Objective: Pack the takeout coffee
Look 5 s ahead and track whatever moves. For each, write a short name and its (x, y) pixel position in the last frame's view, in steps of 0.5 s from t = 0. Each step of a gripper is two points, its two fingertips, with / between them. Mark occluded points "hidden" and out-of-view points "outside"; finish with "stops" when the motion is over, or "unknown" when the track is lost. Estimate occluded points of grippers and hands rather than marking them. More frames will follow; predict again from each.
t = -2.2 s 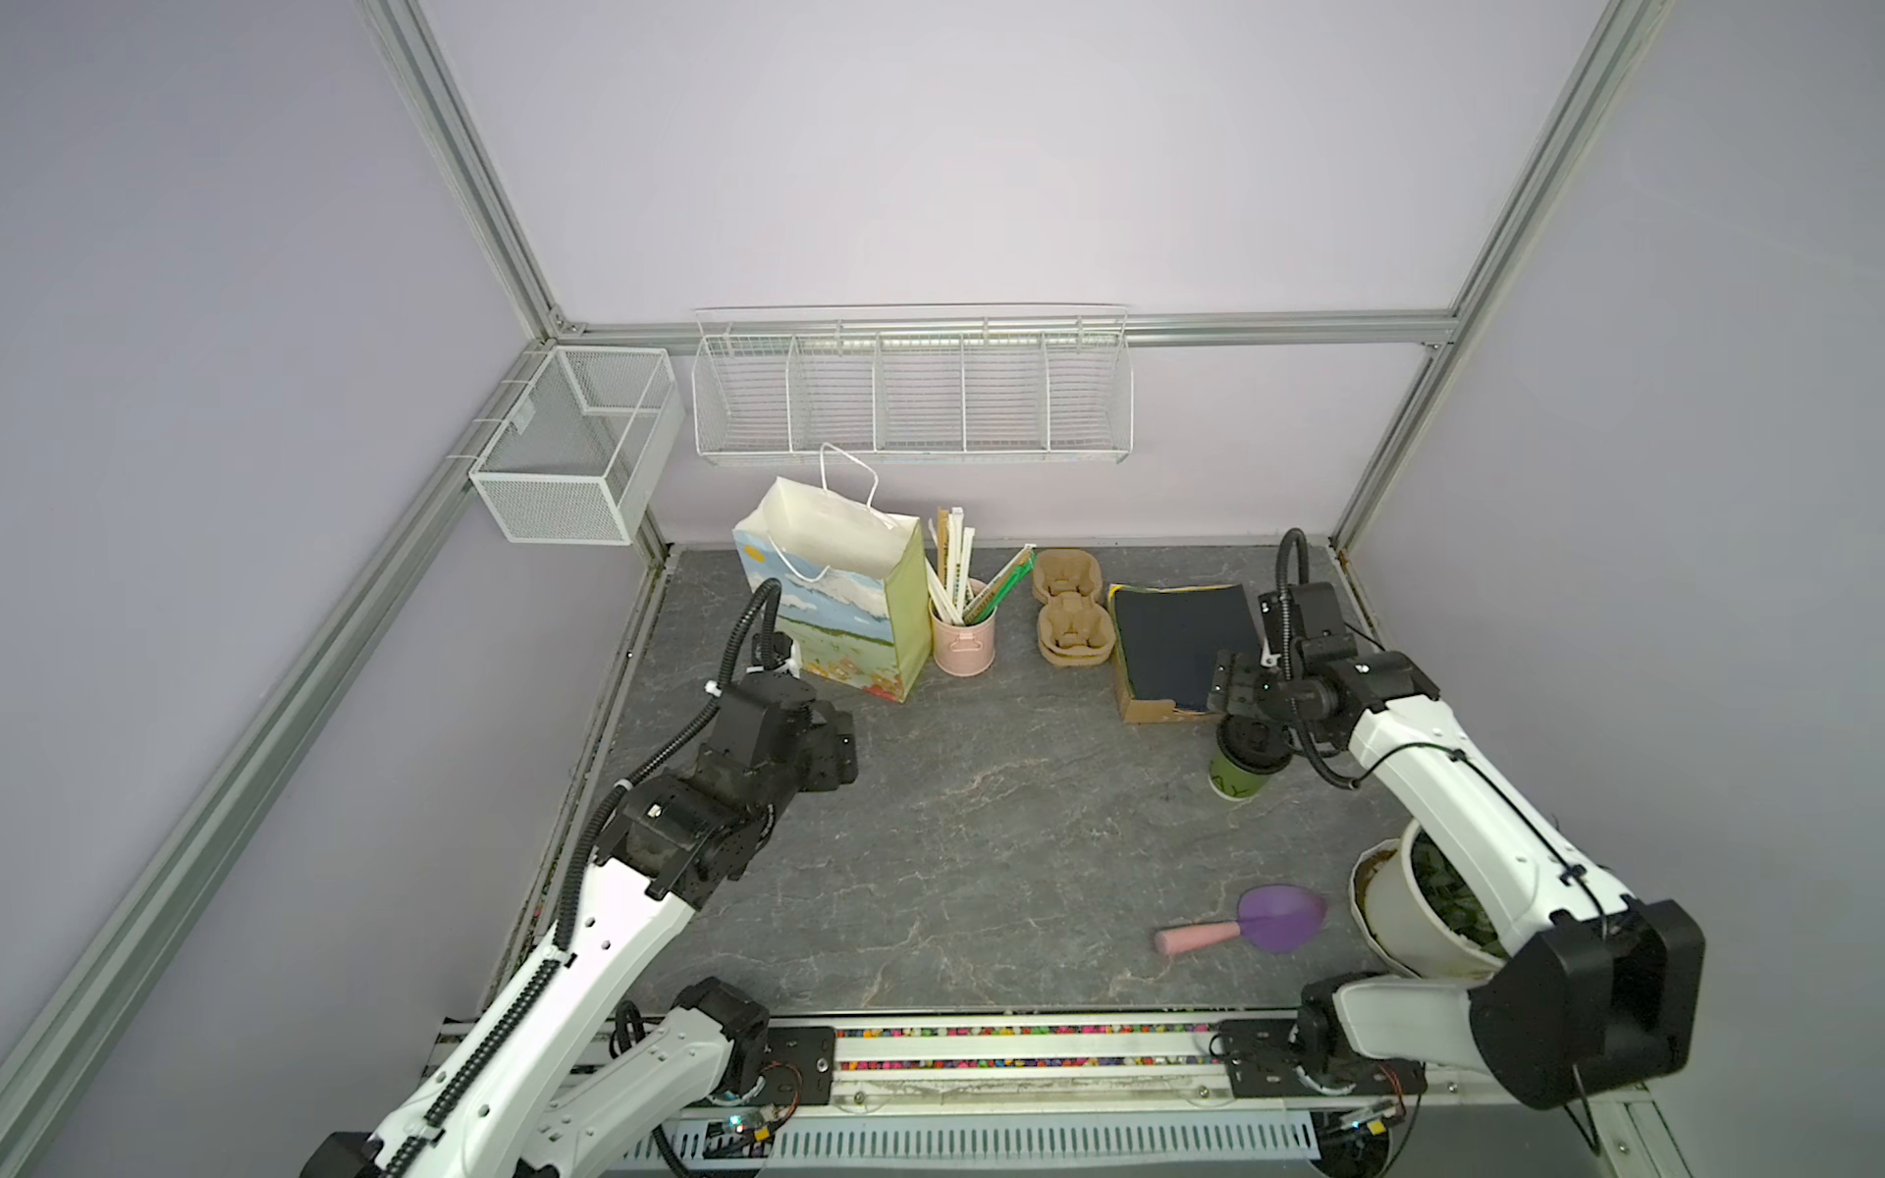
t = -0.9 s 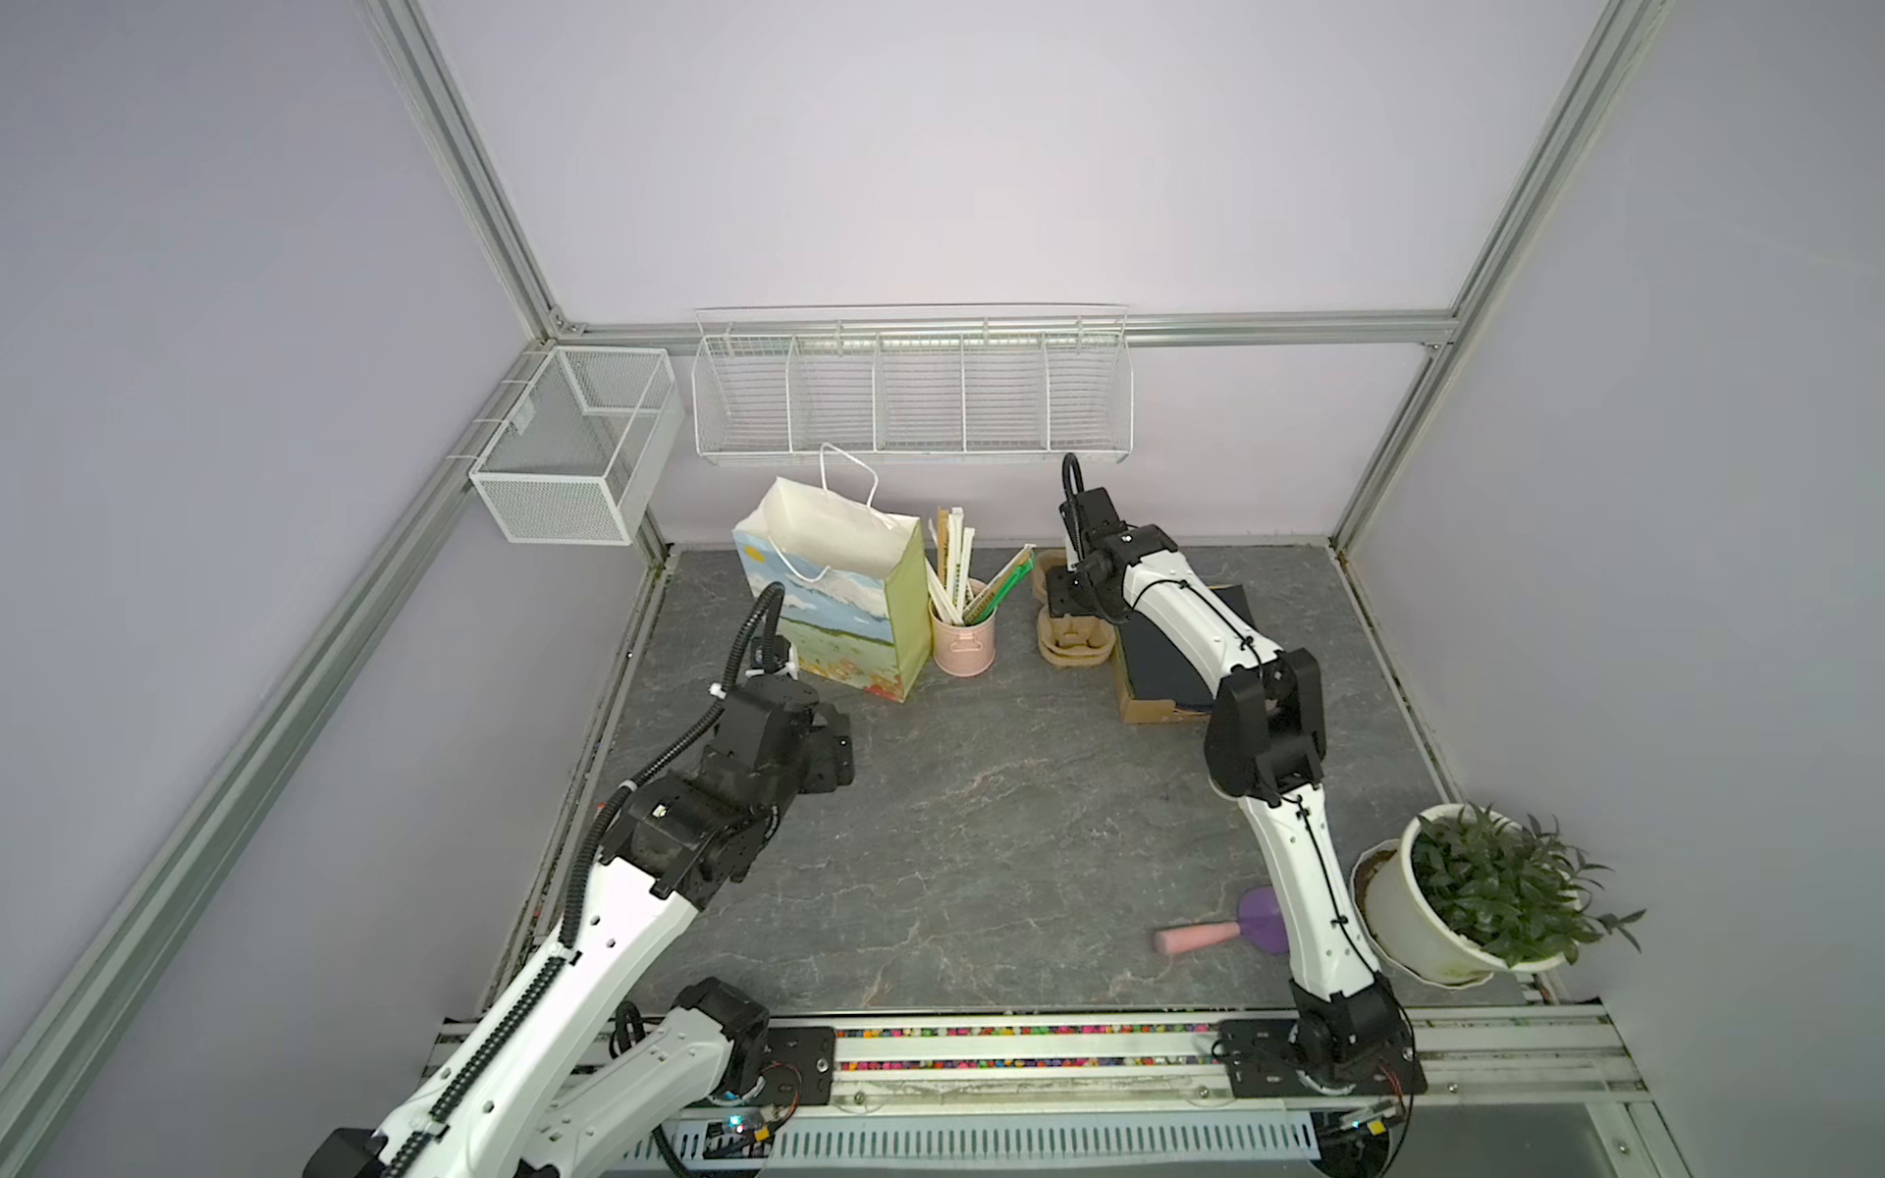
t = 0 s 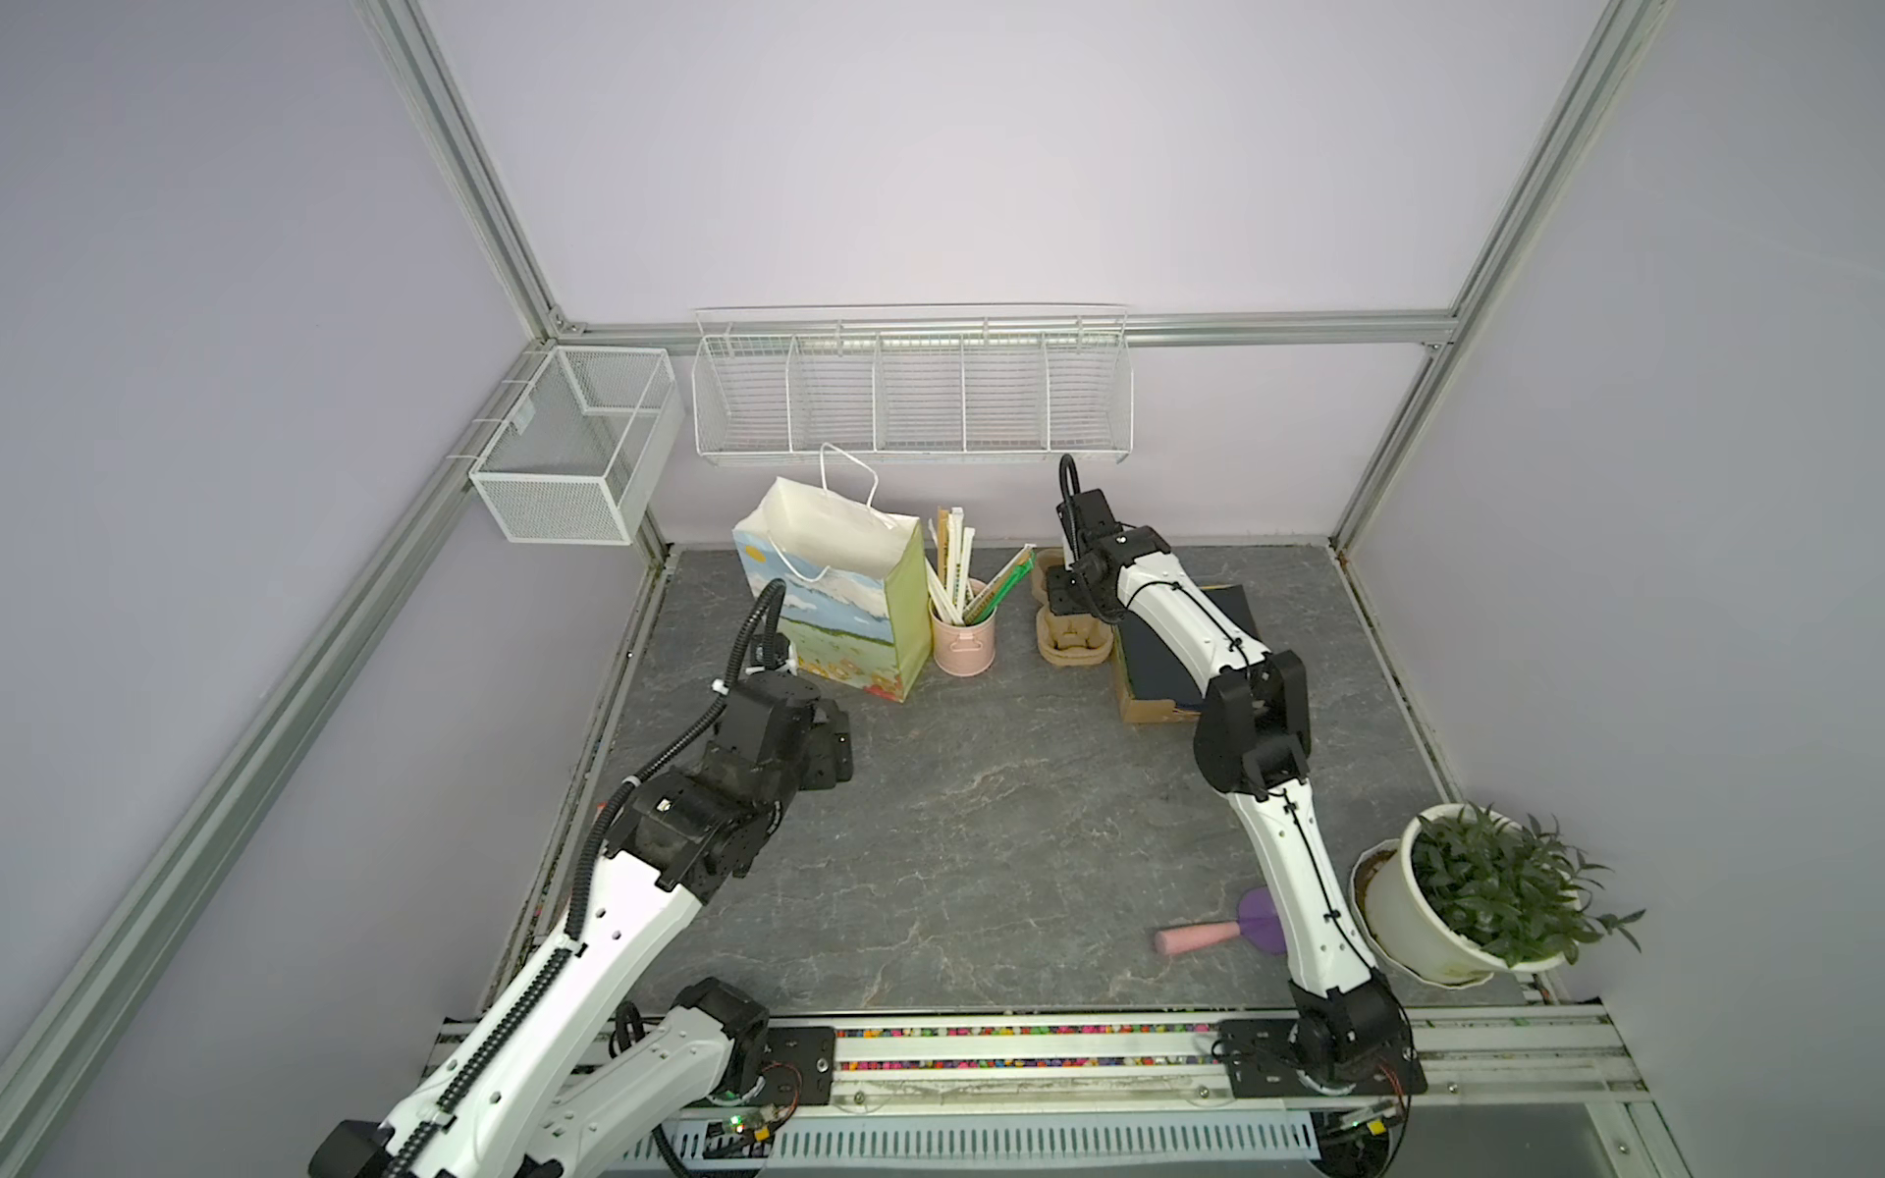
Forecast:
brown pulp cup carrier: (1072, 607) (1072, 607) (1072, 601) (1090, 614) (1104, 640) (1099, 718) (1096, 740) (1133, 776) (1166, 804) (1175, 800) (1173, 783)
robot's right gripper: (1057, 599)/(1081, 598) (1057, 599)/(1081, 597) (1061, 598)/(1077, 597) (1072, 568)/(1088, 568) (1097, 639)/(1115, 637) (1087, 727)/(1107, 724) (1082, 734)/(1101, 731) (1122, 763)/(1142, 760) (1153, 806)/(1175, 804) (1159, 790)/(1181, 789) (1155, 759)/(1178, 759)

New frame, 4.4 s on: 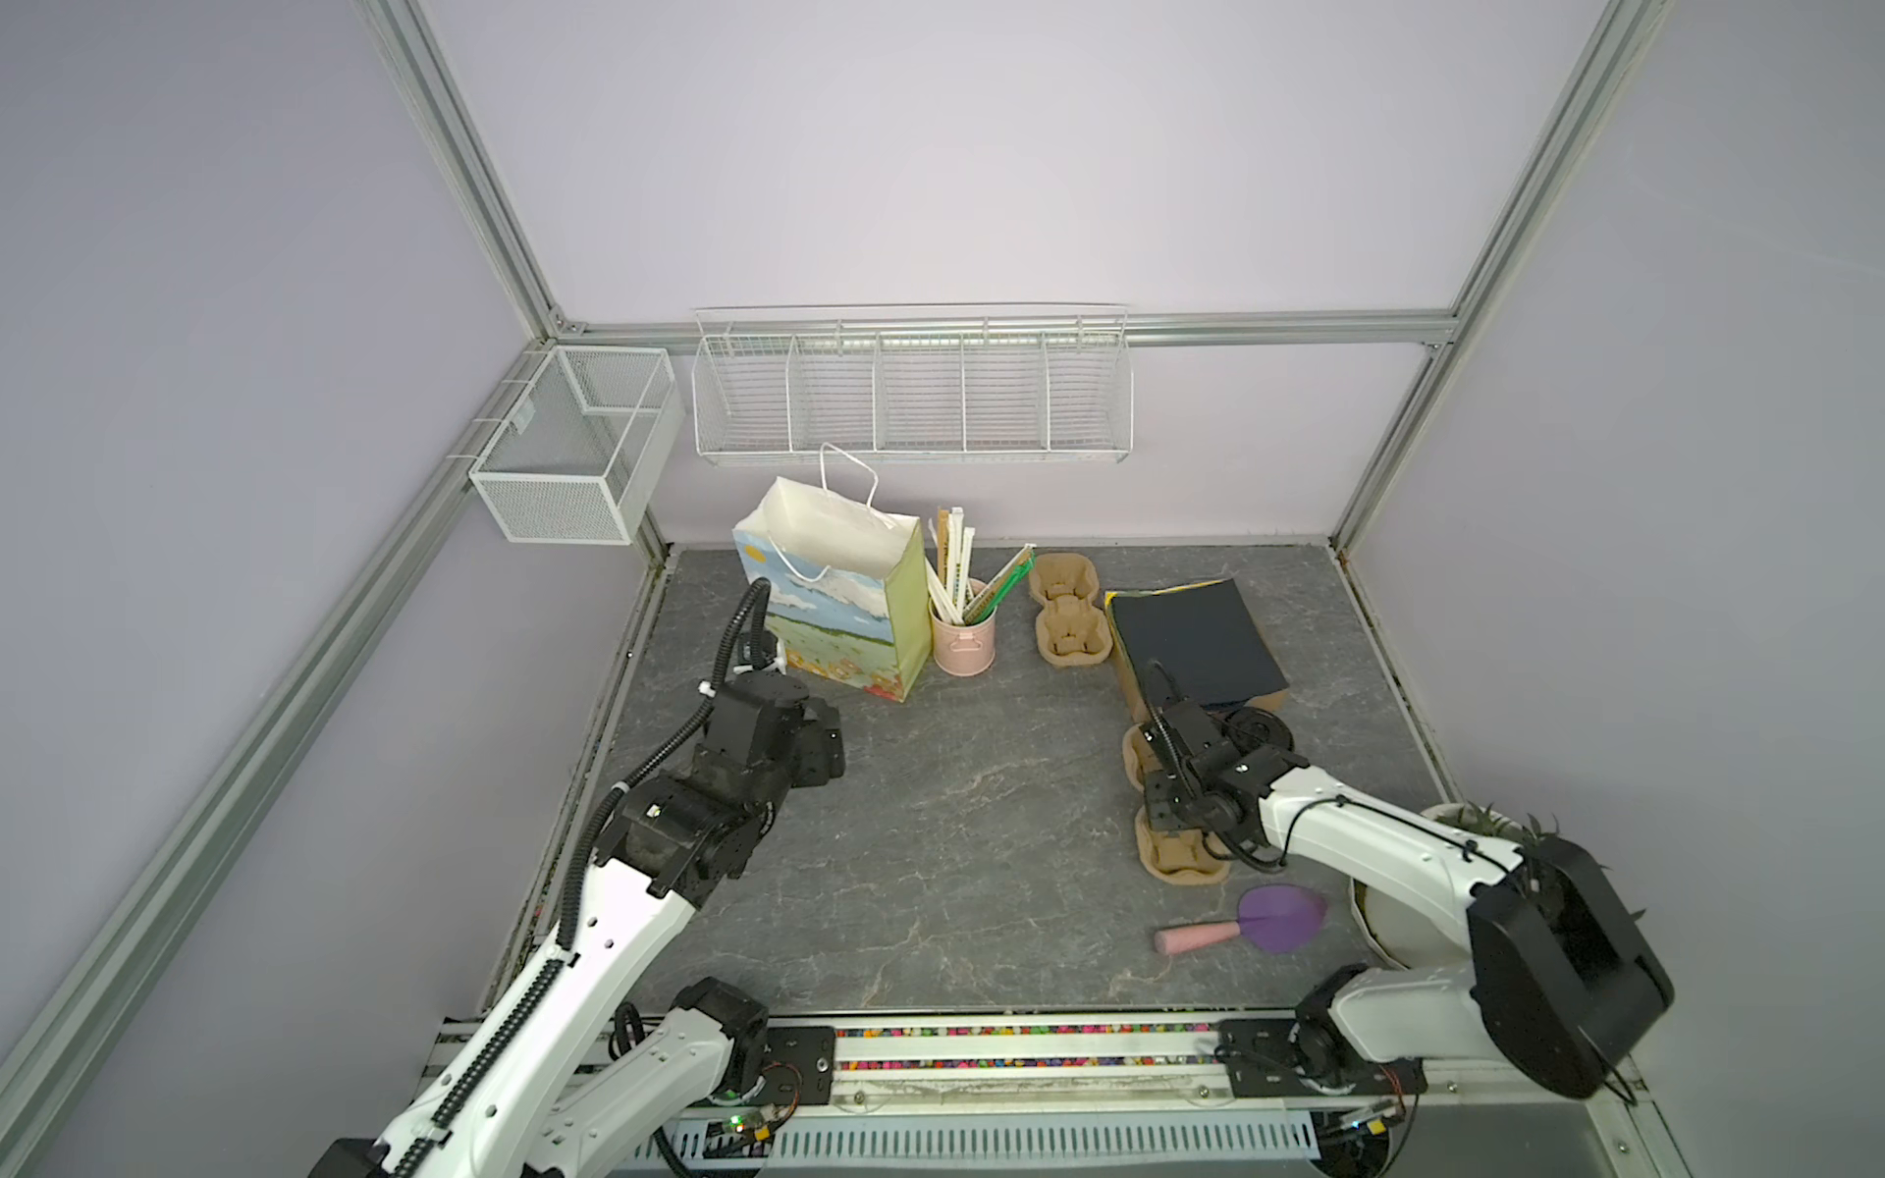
printed paper bag with handles: (836, 589) (836, 589) (836, 589) (836, 589) (836, 589) (836, 589) (836, 589) (836, 591) (836, 592) (832, 607) (854, 636)
robot's left gripper: (755, 723)/(829, 717) (754, 723)/(829, 717) (755, 712)/(832, 701) (739, 618)/(807, 579) (779, 586)/(828, 541) (803, 586)/(841, 547) (810, 583)/(839, 555) (807, 576)/(825, 560) (799, 568)/(804, 564) (779, 570)/(781, 568) (778, 609)/(781, 607)
robot's right gripper: (1160, 799)/(1182, 798) (1154, 764)/(1175, 763) (1137, 740)/(1185, 738) (1092, 710)/(1157, 698) (1101, 722)/(1171, 703) (1101, 729)/(1172, 707) (1100, 735)/(1171, 712) (1098, 737)/(1170, 713) (1095, 740)/(1166, 715) (1094, 742)/(1165, 716) (1072, 722)/(1141, 693)

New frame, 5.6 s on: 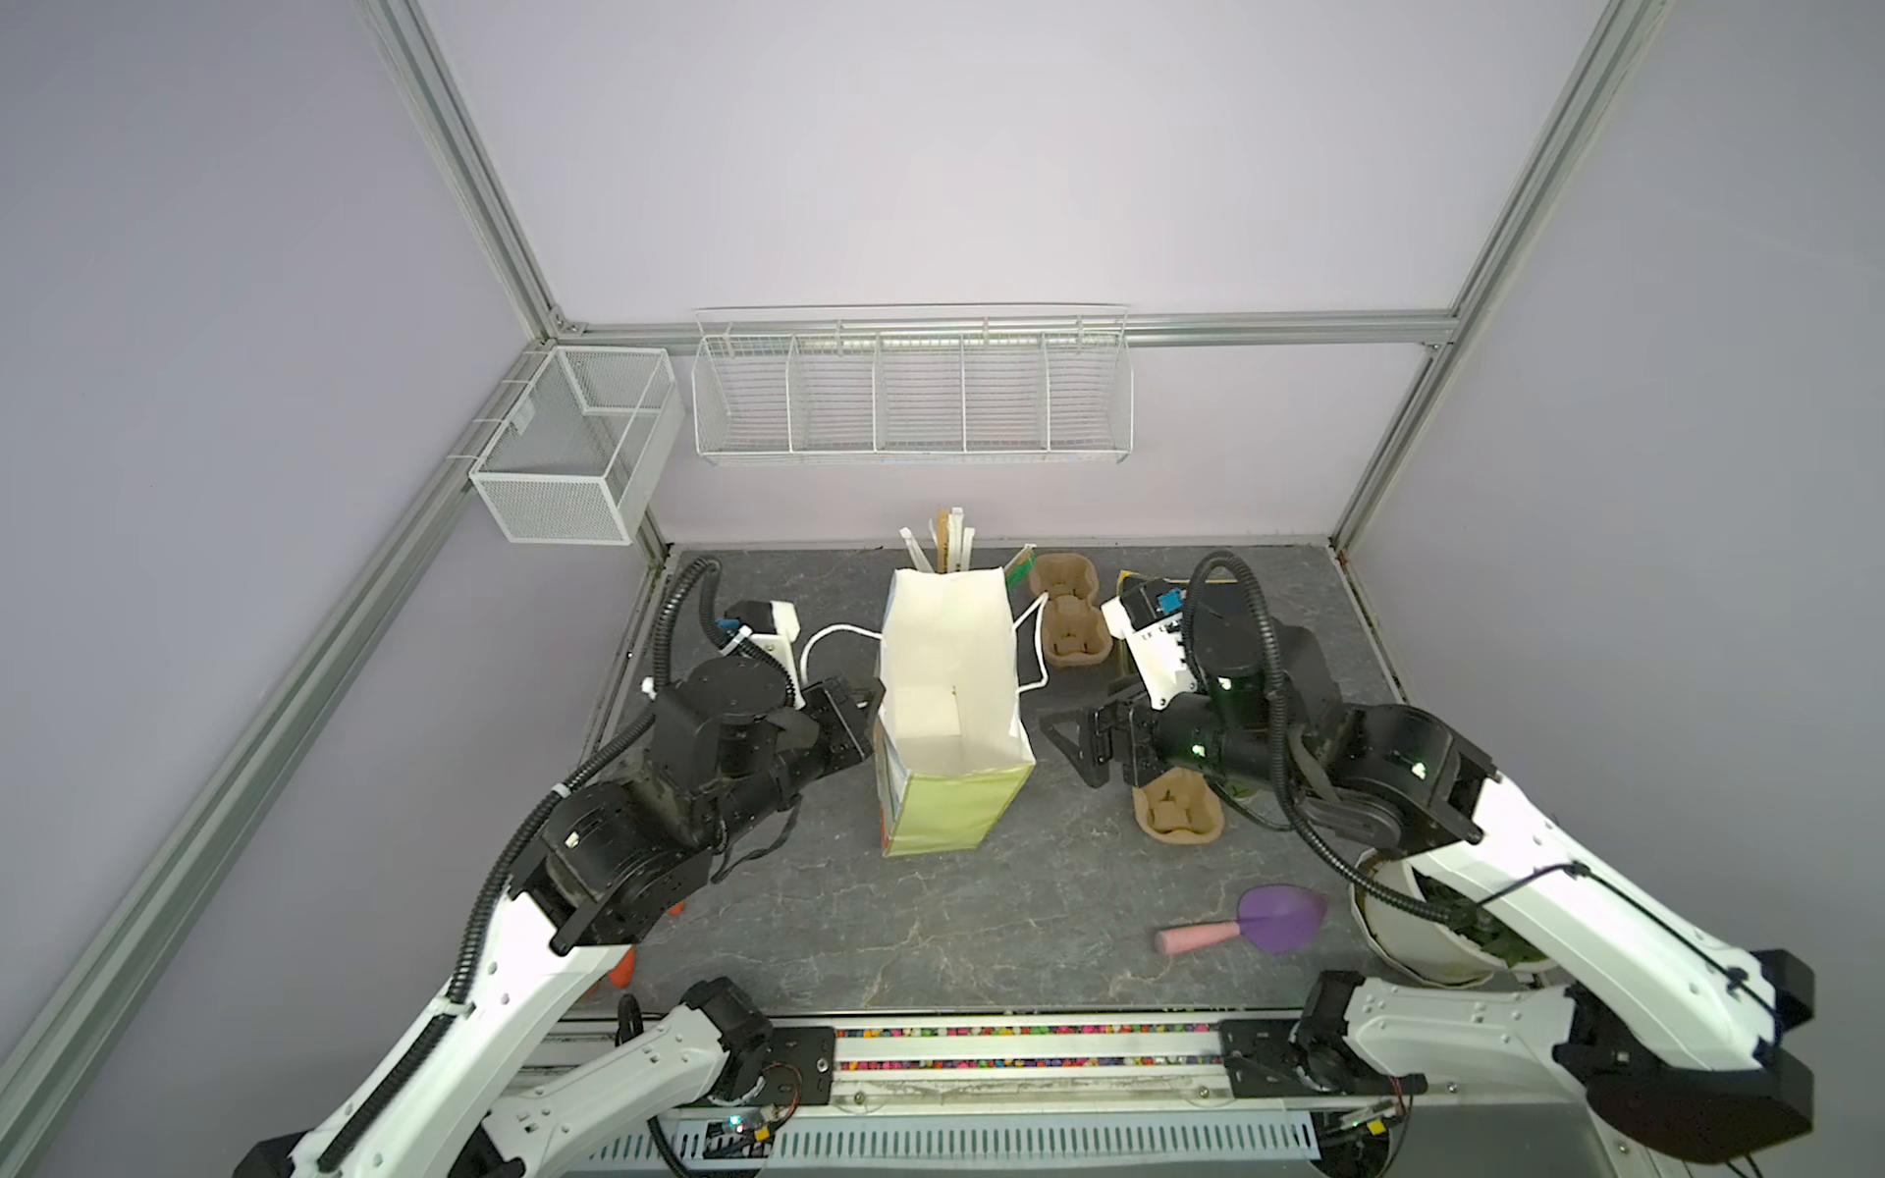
printed paper bag with handles: (951, 713) (1013, 714) (1043, 715) stops
robot's left gripper: (877, 687)/(879, 686) (953, 689)/(955, 688) (982, 690)/(984, 688) (976, 697)/(992, 686) (949, 699)/(977, 682) (947, 693)/(950, 691) (943, 713)/(946, 711) (946, 717)/(949, 716) (926, 682)/(962, 661) (908, 655)/(949, 632) (936, 654)/(957, 645)
robot's right gripper: (1043, 721)/(1108, 690) (1115, 719)/(1183, 690) (1177, 722)/(1258, 703) (1171, 740)/(1250, 729) (1081, 645)/(1154, 634) (1116, 631)/(1129, 629) (1119, 672)/(1121, 672) (1106, 677)/(1119, 677) (1132, 622)/(1184, 621) (1130, 618)/(1184, 615) (1143, 631)/(1197, 626)

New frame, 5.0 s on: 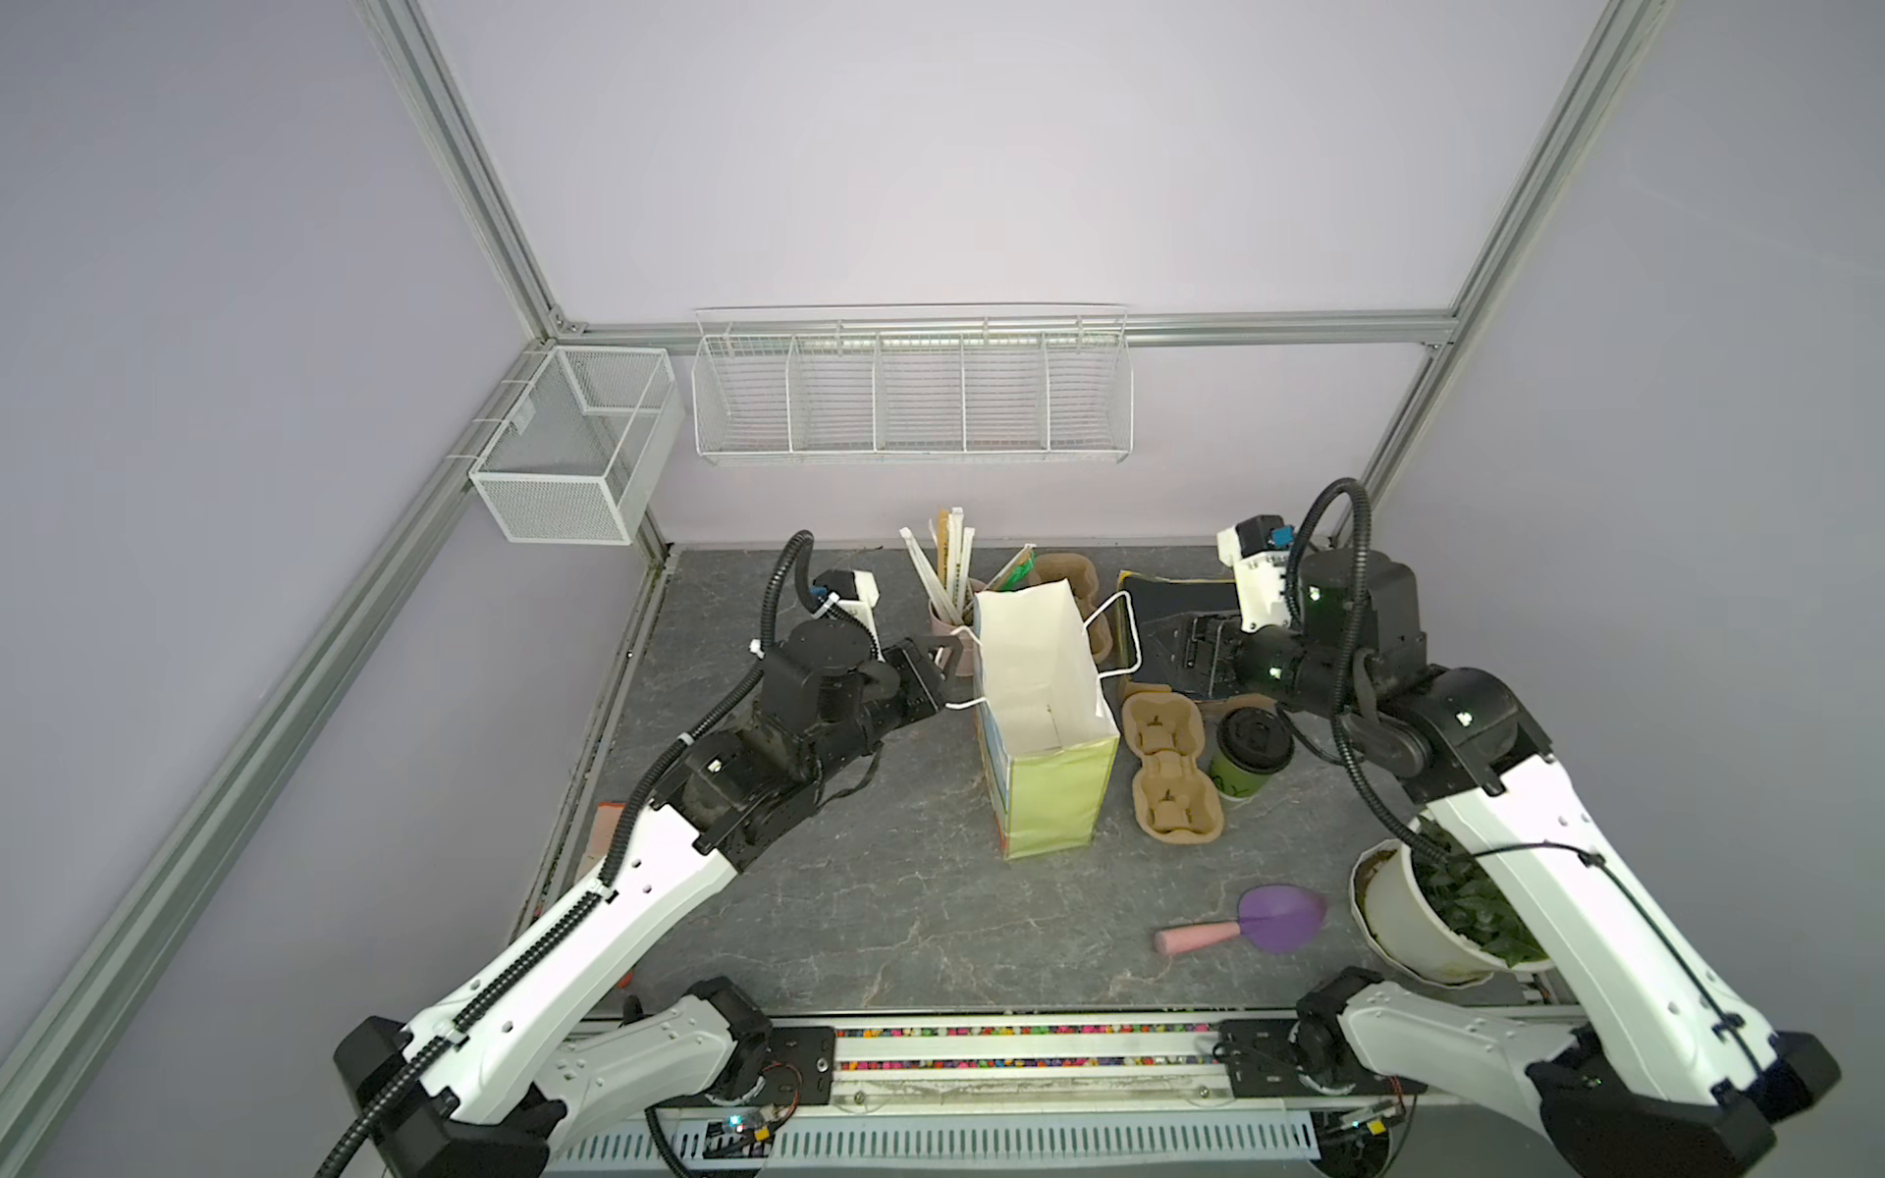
brown pulp cup carrier: (1172, 769) (1172, 769) (1172, 769) (1172, 769) (1172, 769) (1172, 769) (1172, 762) (1184, 731) (1249, 657) (1109, 583) (1041, 623)
robot's left gripper: (936, 654)/(957, 645) (941, 665)/(943, 665) (939, 701)/(947, 697) (883, 684)/(925, 663) (771, 673)/(844, 655) (704, 686)/(791, 669) (703, 694)/(792, 680) stops
robot's right gripper: (1143, 631)/(1197, 626) (1158, 681)/(1216, 680) (1151, 714)/(1210, 720) (1149, 746)/(1202, 751) (1154, 764)/(1192, 766) (1153, 768)/(1181, 769) (1157, 766)/(1177, 766) (1171, 737)/(1192, 738) (1235, 658)/(1261, 660) (1118, 575)/(1144, 571) (1016, 623)/(1040, 617)

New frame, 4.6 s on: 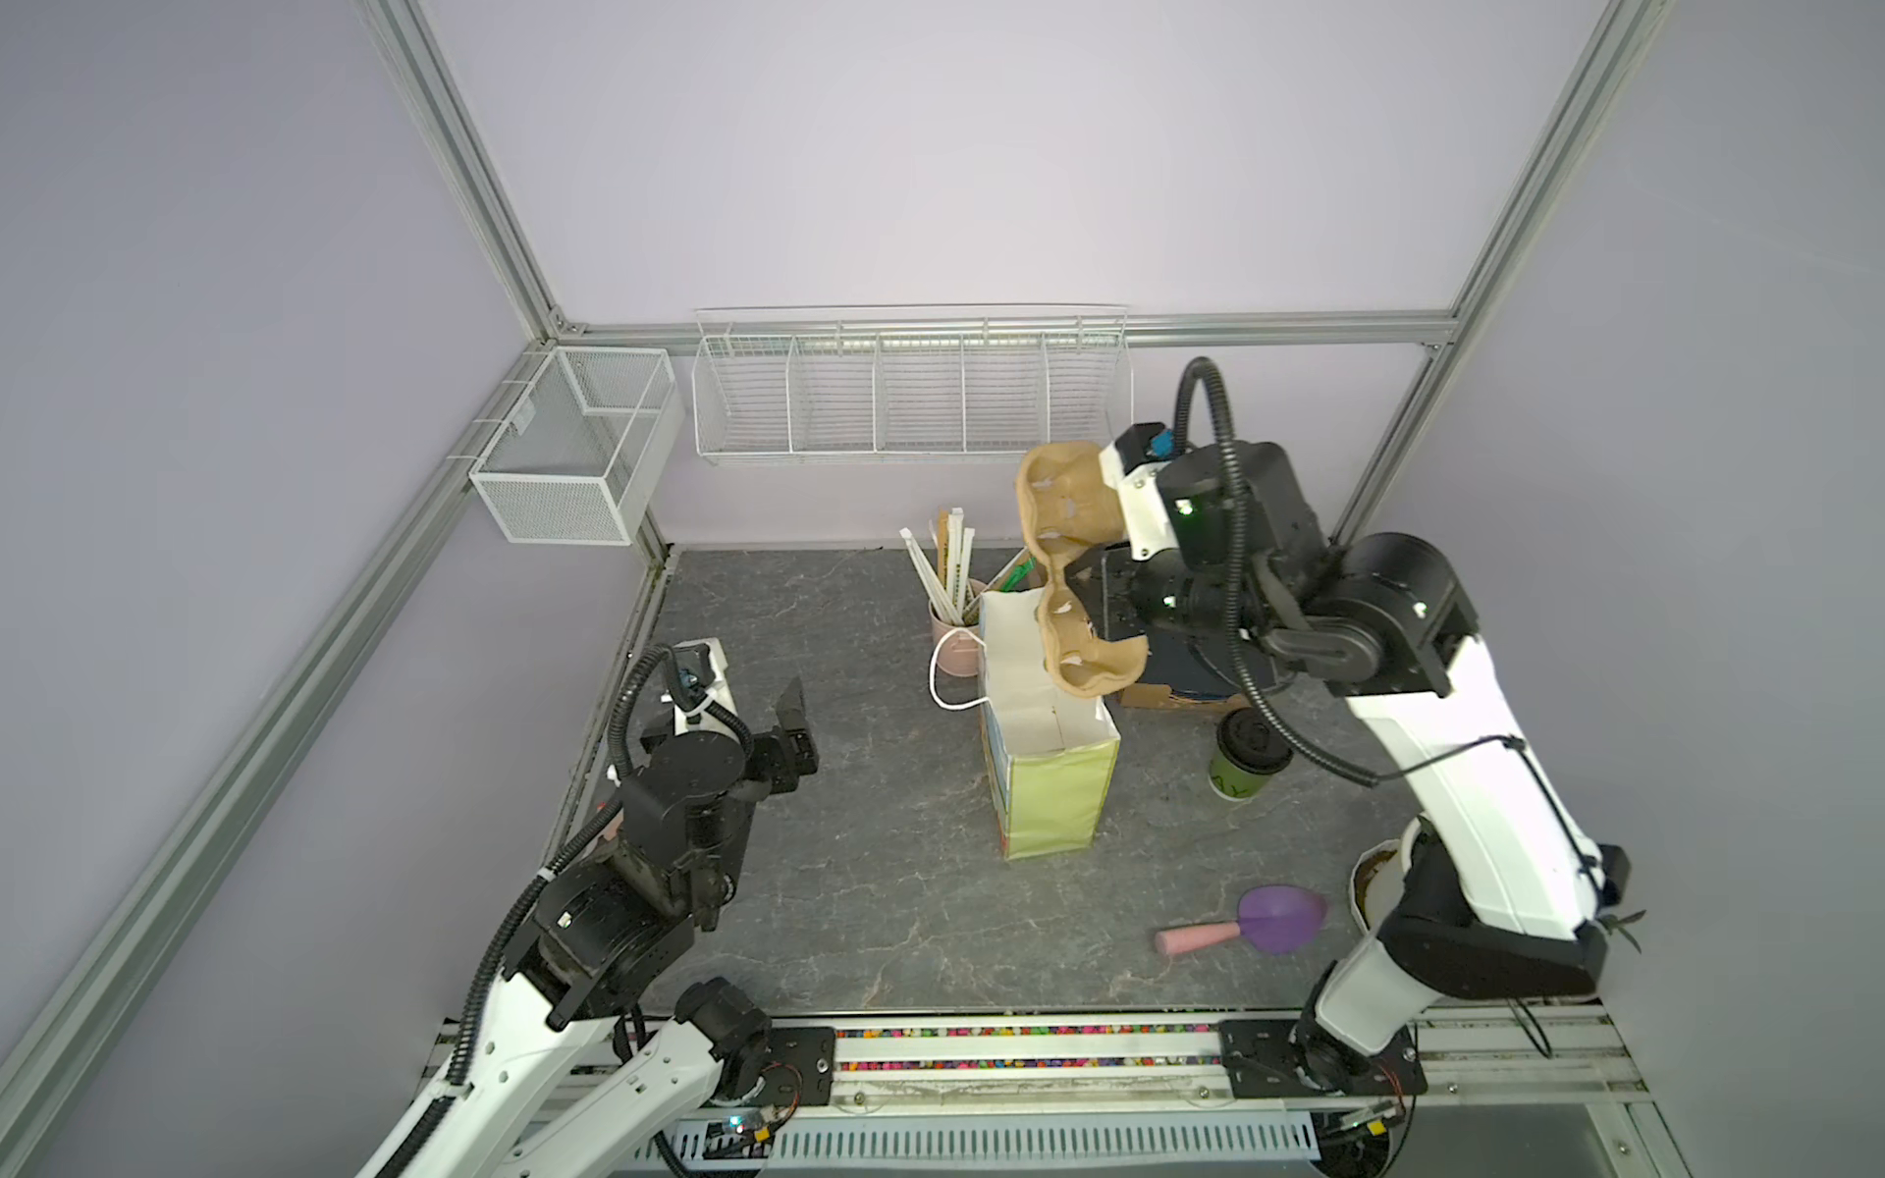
brown pulp cup carrier: (1081, 568) (1031, 636) (1046, 654) stops
robot's right gripper: (1071, 573)/(1097, 568) (1019, 635)/(1043, 629) (1034, 656)/(1057, 651) (1042, 654)/(1064, 649) (1043, 662)/(1064, 657) (1048, 668)/(1067, 665) (1042, 656)/(1064, 652) (1034, 656)/(1057, 654) (1035, 648)/(1058, 645) (1031, 664)/(1055, 661) (1031, 669)/(1055, 666)

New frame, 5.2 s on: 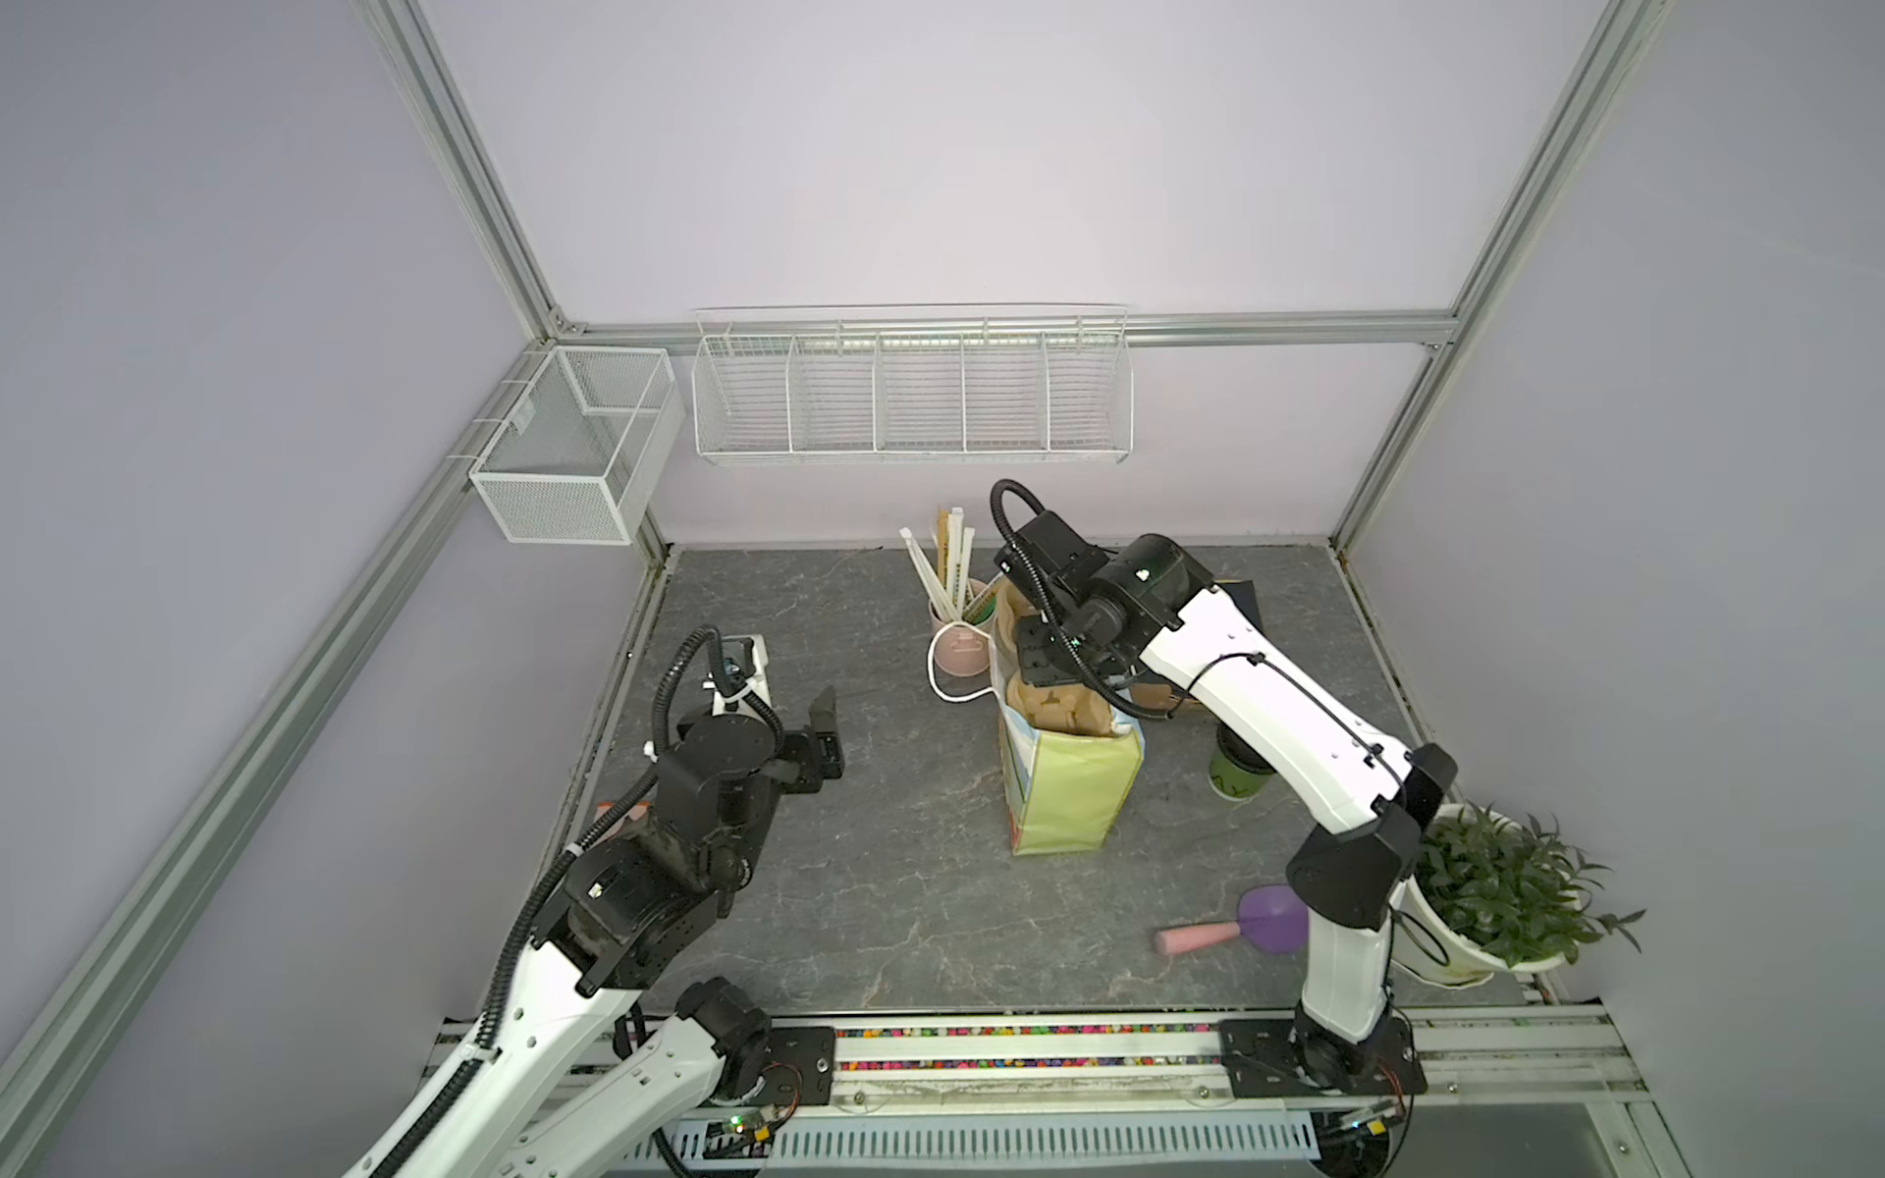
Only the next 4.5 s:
brown pulp cup carrier: (1054, 666) (1069, 666) (1075, 669) (1075, 674) (1075, 680) (1075, 678) (1075, 680) (1077, 692) stops

